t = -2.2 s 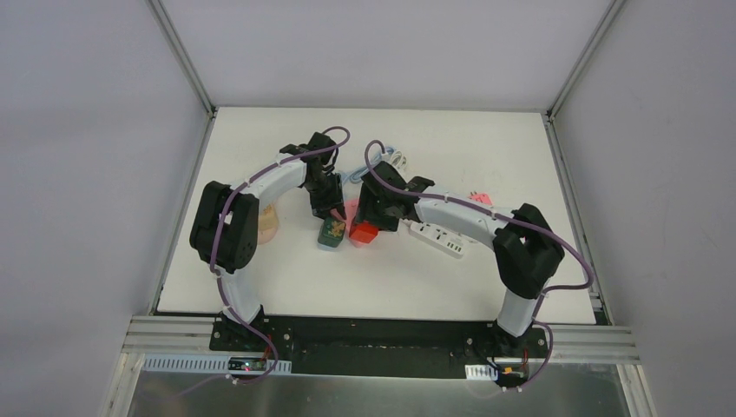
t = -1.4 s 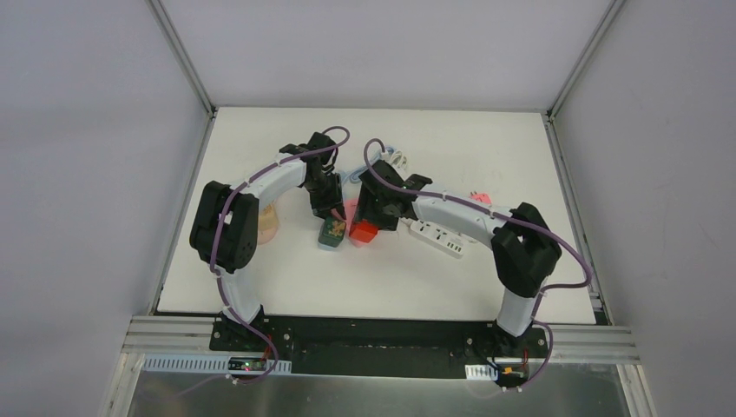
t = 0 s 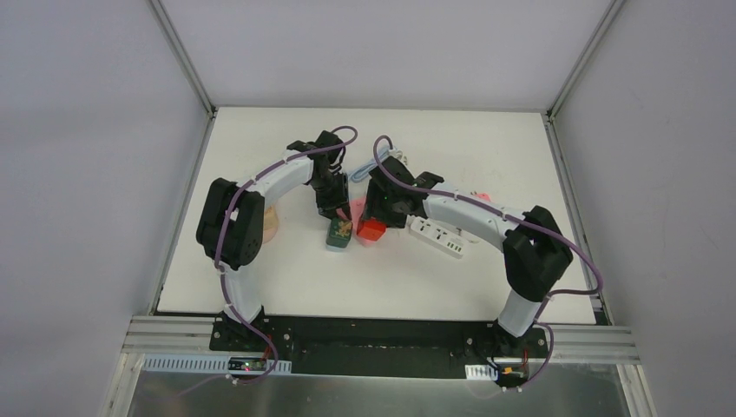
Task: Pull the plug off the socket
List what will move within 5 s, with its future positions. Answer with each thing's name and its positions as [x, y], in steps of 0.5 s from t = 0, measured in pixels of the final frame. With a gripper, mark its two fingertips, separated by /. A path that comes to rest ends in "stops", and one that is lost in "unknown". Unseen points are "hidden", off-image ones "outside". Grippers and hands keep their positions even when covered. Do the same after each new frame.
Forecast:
red cube adapter: [371, 229] [368, 226] [375, 227] [372, 214] [370, 201] [388, 226] [409, 267] [413, 268] stops
robot's left gripper: [335, 221]/[344, 219] [336, 221]/[344, 219] [338, 221]/[345, 220] [333, 219]/[340, 218] [333, 219]/[340, 218] [328, 214]/[350, 211] [318, 204]/[342, 200] [310, 201]/[334, 197] [307, 195]/[330, 190] [301, 202]/[322, 195] [317, 214]/[336, 204]
robot's right gripper: [365, 219]/[384, 223] [361, 217]/[381, 219] [368, 218]/[386, 224] [356, 216]/[376, 218] [357, 187]/[374, 194] [392, 227]/[409, 233] [403, 261]/[420, 268] [413, 257]/[439, 268] [408, 217]/[435, 228] [339, 217]/[368, 222] [320, 220]/[347, 222]

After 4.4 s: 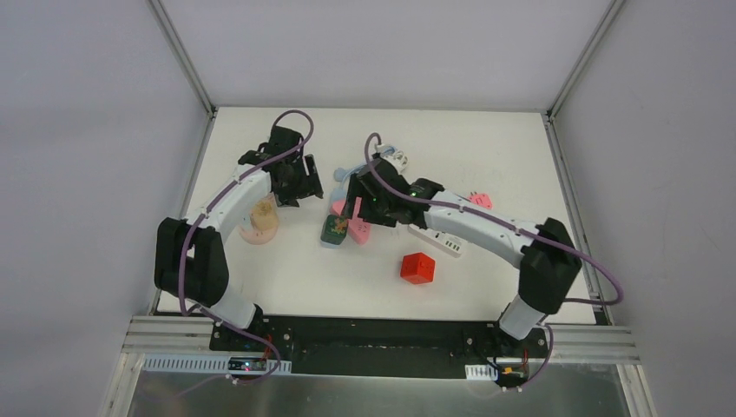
dark green cube adapter: [335, 229] [332, 229] [334, 232] [343, 238] [343, 240] [343, 240] [345, 240] [346, 240] [347, 241] [349, 242] [345, 236]
light blue power strip: [336, 219] [334, 219] [336, 221] [341, 226] [342, 228] stops
robot's left gripper: [300, 202]/[322, 195] [316, 214]/[334, 204] [320, 217]/[338, 208] [329, 218]/[345, 207] [336, 224]/[349, 215] [335, 224]/[347, 217] [336, 224]/[346, 218] stops
robot's right gripper: [344, 213]/[372, 219] [320, 219]/[348, 222] [324, 226]/[346, 228] [337, 238]/[358, 237] [336, 239]/[354, 239] [334, 240]/[355, 239] [338, 238]/[356, 239] [335, 239]/[355, 236] [338, 239]/[357, 236] stops

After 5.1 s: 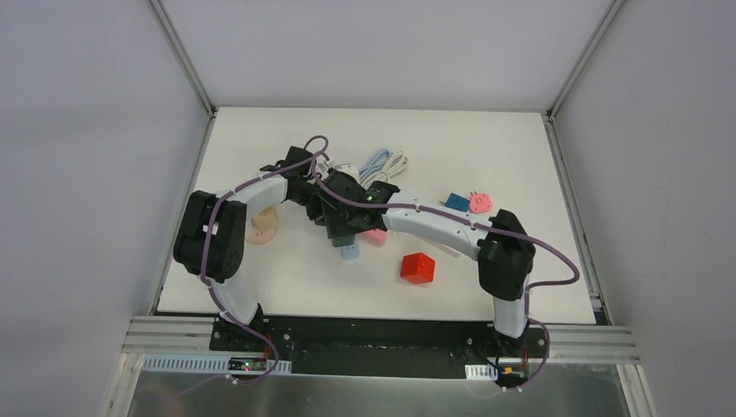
dark green cube adapter: [343, 233] [356, 208] [428, 179] [437, 180] hidden hidden hidden [452, 185] stops
pink triangular socket adapter: [369, 220] [368, 220] [369, 220] [369, 220] [368, 220] [367, 219] [366, 219] [366, 219] [352, 211] stops
light blue power strip: [347, 229] [346, 228] [348, 228] [348, 228] [348, 228] [347, 229] [346, 229] [346, 229] [332, 225] stops
robot's left gripper: [340, 226]/[345, 223] [340, 226]/[346, 222] [336, 225]/[352, 217] [334, 217]/[351, 210] [328, 228]/[344, 222] [337, 239]/[344, 237] [339, 240]/[343, 239] [339, 240]/[343, 239] [325, 241]/[341, 236] [327, 243]/[340, 240] [326, 241]/[332, 240]
robot's right gripper: [334, 231]/[353, 227] [344, 207]/[363, 207] [426, 170]/[443, 179] [434, 173]/[447, 183] [434, 160]/[457, 178] [412, 167]/[433, 180] [380, 201]/[399, 212] [364, 219]/[377, 230] [352, 214]/[356, 220] stops

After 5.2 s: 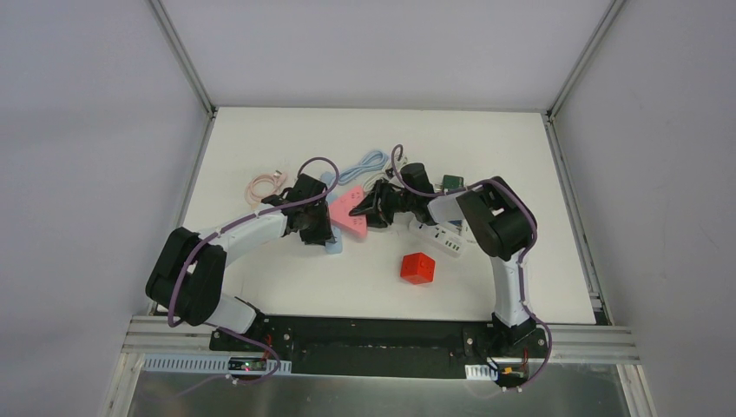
robot's left gripper: [325, 241]/[331, 240] [324, 242]/[329, 241] [324, 242]/[329, 241] [325, 240]/[330, 239] [326, 237]/[331, 236] [326, 238]/[331, 237] [324, 236]/[337, 233] [325, 233]/[345, 229] [325, 240]/[337, 238] stops

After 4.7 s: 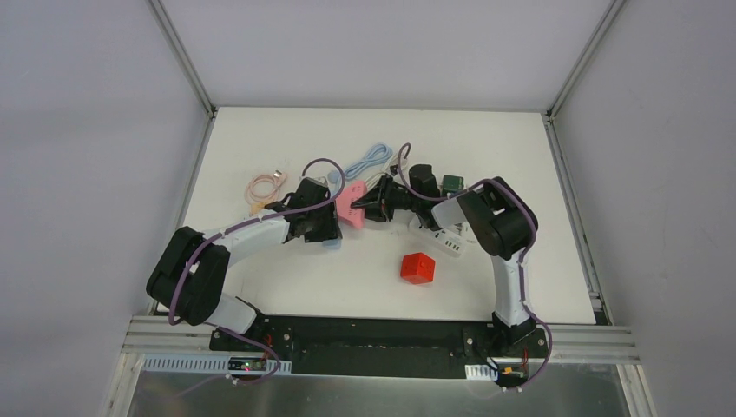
pink triangular socket adapter: [351, 205] [352, 206] [351, 197] [355, 196] [367, 210] [373, 221] [374, 227] stops
round pink socket: [260, 227] [260, 227] [260, 227] [260, 227] [260, 227] [260, 227] [260, 227] [267, 229] [286, 233] [296, 238] [297, 240]
tan cube adapter: [265, 215] [265, 215] [265, 215] [265, 215] hidden hidden [265, 215] [271, 216] [290, 217] [300, 221] [302, 223]
small white plug: [245, 222] [245, 222] [245, 222] [245, 222] hidden hidden [245, 222] [252, 224] [274, 231] [285, 235] [288, 237]
robot's left gripper: [327, 237]/[339, 236] [327, 238]/[339, 236] [326, 238]/[338, 236] [315, 242]/[337, 240] [305, 224]/[336, 222] [264, 201]/[298, 192] [220, 208]/[252, 192] [223, 222]/[244, 207] [266, 230]/[274, 219] [269, 245]/[282, 226] [271, 245]/[280, 233]
robot's right gripper: [352, 204]/[354, 211] [351, 211]/[355, 214] [350, 191]/[353, 198] [355, 188]/[359, 194] [371, 206]/[376, 211] [373, 221]/[384, 229] [384, 215]/[404, 225] [385, 198]/[404, 206] [362, 203]/[381, 209] [328, 216]/[351, 212] [297, 221]/[323, 209]

